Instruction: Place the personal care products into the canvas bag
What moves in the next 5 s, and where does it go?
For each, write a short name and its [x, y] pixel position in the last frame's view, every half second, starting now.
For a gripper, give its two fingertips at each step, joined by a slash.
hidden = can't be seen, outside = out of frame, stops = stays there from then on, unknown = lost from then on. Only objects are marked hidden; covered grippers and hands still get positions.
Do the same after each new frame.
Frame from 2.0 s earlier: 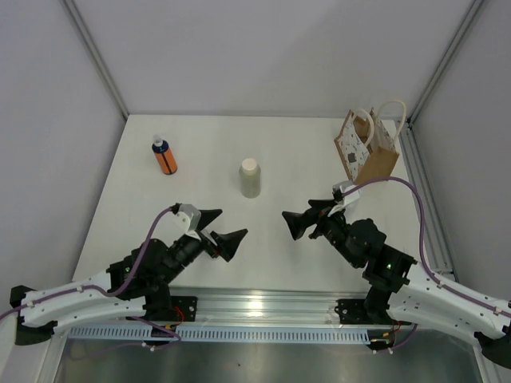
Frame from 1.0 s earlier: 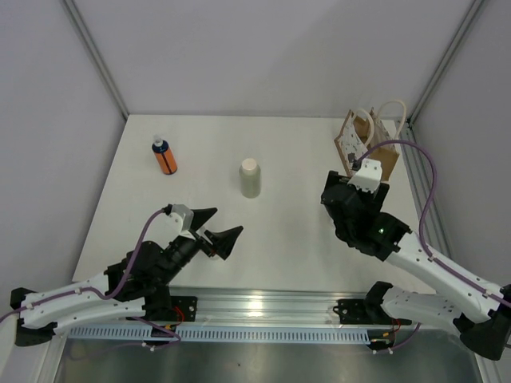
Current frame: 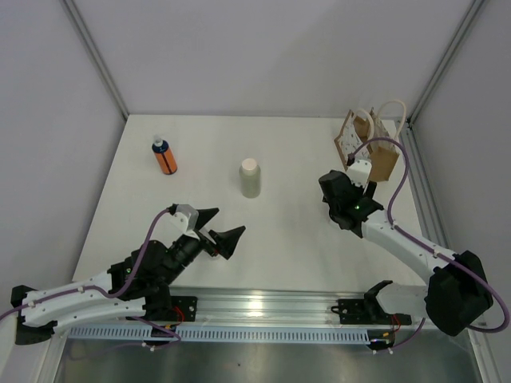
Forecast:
white bottle with dark cap: [345, 207] [345, 207] [345, 207] hidden hidden [391, 137] [385, 131] [379, 130] [374, 134] [370, 136] [368, 132]
robot's left gripper: [219, 209]/[244, 225] [219, 209]/[244, 225] [219, 209]/[244, 226] [219, 209]/[244, 226] [225, 212]/[250, 229] [228, 213]/[253, 232] [232, 216]/[257, 234] [236, 217]/[260, 237] [239, 219]/[262, 239] stops
robot's right gripper: [337, 191]/[362, 198] [343, 195]/[358, 198] [339, 198]/[354, 198] [343, 183]/[358, 183] [380, 148]/[397, 151] [394, 117]/[410, 119] [385, 102]/[399, 103] [374, 106]/[387, 107] [368, 114]/[381, 115] [364, 115]/[381, 115] [377, 100]/[400, 106]

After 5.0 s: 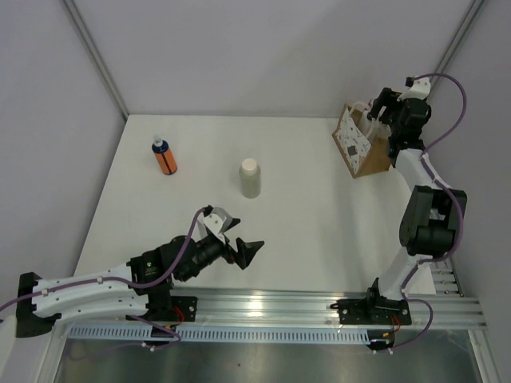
pale green bottle: [250, 178] [250, 178] [250, 178] [250, 178] [252, 178] [272, 178] [356, 156] [394, 131] [392, 117] [377, 110] [372, 110]
robot's left gripper: [240, 220]/[263, 240] [226, 211]/[252, 228] [216, 207]/[243, 221] [213, 207]/[240, 221] [214, 208]/[242, 222] [215, 208]/[242, 222] [216, 208]/[243, 222] [218, 210]/[246, 224] [224, 212]/[250, 228] [227, 213]/[252, 230] [229, 214]/[254, 231]
robot's right gripper: [376, 101]/[399, 105] [321, 138]/[346, 140] [248, 171]/[271, 158] [241, 179]/[262, 165] [241, 181]/[257, 171] [259, 184]/[276, 174] [348, 146]/[371, 147] [395, 123]/[418, 131] [383, 107]/[405, 111] [368, 100]/[389, 100] [364, 101]/[386, 101]

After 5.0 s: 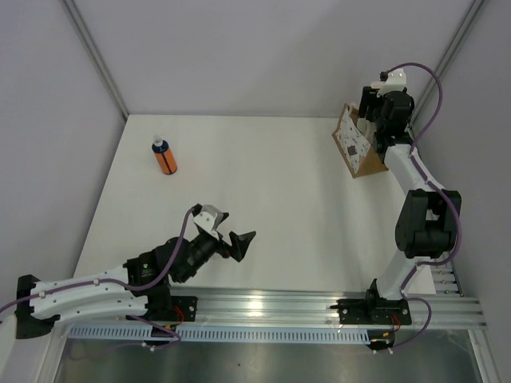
pale green bottle: [372, 110] [373, 113] [382, 122] [390, 127] [385, 138] [384, 140] [380, 142] stops
robot's left gripper: [229, 214]/[254, 231] [229, 214]/[254, 231] [229, 214]/[255, 231] [229, 214]/[254, 231] [229, 214]/[254, 231] [229, 214]/[255, 231] [229, 214]/[255, 231] [222, 210]/[248, 226] [193, 204]/[223, 207] [150, 190]/[177, 185] [143, 195]/[170, 191]
robot's right gripper: [365, 100]/[386, 101] [365, 102]/[386, 102] [367, 110]/[388, 112] [384, 118]/[404, 123] [377, 129]/[396, 133] [378, 131]/[397, 134] [381, 123]/[399, 126] [369, 100]/[393, 104] [283, 193]/[302, 183] [227, 247]/[244, 225] [184, 241]/[203, 219]

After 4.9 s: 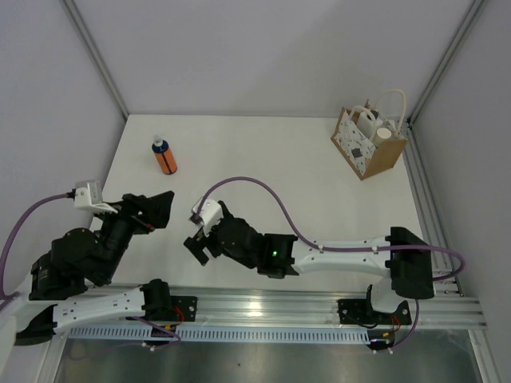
white tube: [209, 242] hidden [209, 242] [209, 240] [252, 224] [338, 170] [391, 134] [390, 117] [377, 114] [367, 117] [362, 127]
robot's left gripper: [144, 195]/[171, 191] [148, 197]/[175, 194] [152, 198]/[180, 195] [156, 199]/[183, 195] [174, 203]/[203, 201] [210, 212]/[240, 219] [215, 216]/[244, 225] [219, 219]/[247, 230] stops
robot's right gripper: [189, 243]/[208, 219] [195, 242]/[207, 228] [195, 234]/[204, 225] [199, 229]/[202, 226] [244, 215]/[245, 214] [352, 145]/[353, 145] [412, 106]/[413, 106] [398, 86]/[399, 86] [384, 86]/[385, 86] [369, 94]/[370, 94] [361, 104]/[362, 104]

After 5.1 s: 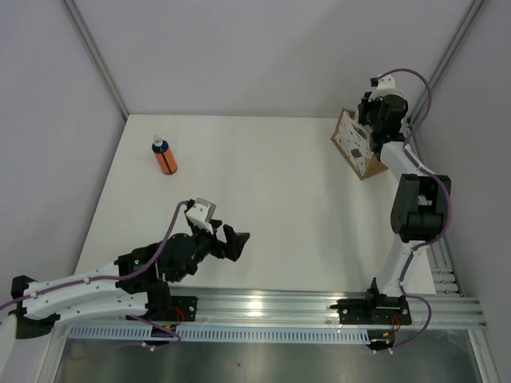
orange and blue bottle: [164, 156] [164, 156] [164, 156] [164, 156] [164, 156] [164, 156] [164, 156] [164, 156] [171, 156] [216, 170] [267, 193]
robot's left gripper: [222, 221]/[248, 233] [225, 223]/[252, 235] [223, 221]/[250, 232] [215, 211]/[244, 216] [167, 179]/[193, 166] [154, 166]/[179, 155] [147, 151]/[173, 144] [145, 149]/[169, 143] [154, 150]/[170, 147] [211, 159]/[226, 159] [264, 188]/[280, 194]
robot's right gripper: [360, 105]/[361, 105] [353, 109]/[361, 109] [363, 90]/[383, 92] [300, 153]/[321, 150] [262, 216]/[281, 207] [263, 213]/[283, 203] [262, 215]/[282, 205] [262, 214]/[282, 203] [262, 214]/[282, 203] [266, 210]/[286, 199] [289, 197]/[311, 190]

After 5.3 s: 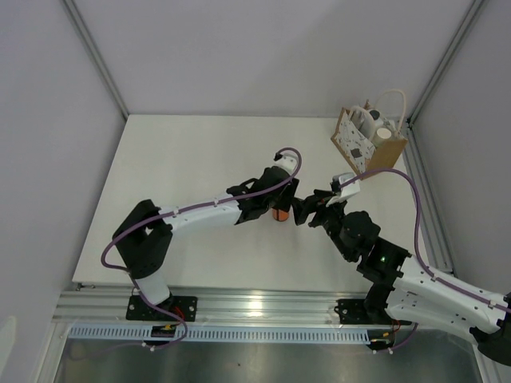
orange and blue bottle: [281, 203] [279, 202] [279, 202] [279, 202] [279, 202] [279, 202] hidden hidden hidden [386, 120] [383, 122]
robot's left gripper: [274, 191]/[290, 198] [270, 175]/[297, 186] [211, 177]/[240, 178] [205, 213]/[230, 214] [207, 209]/[232, 210] [209, 209]/[234, 211] [211, 208]/[235, 210] [215, 209]/[238, 212] [228, 215]/[248, 220] [233, 218]/[251, 224] [234, 219]/[251, 225]
robot's right gripper: [291, 196]/[314, 190] [290, 198]/[313, 190] [275, 201]/[300, 190] [276, 202]/[298, 187] [267, 205]/[282, 186] [269, 204]/[280, 190] [283, 188]/[296, 178] [386, 101]/[409, 98] [403, 98]/[424, 98] [388, 107]/[406, 108] [373, 112]/[391, 111]

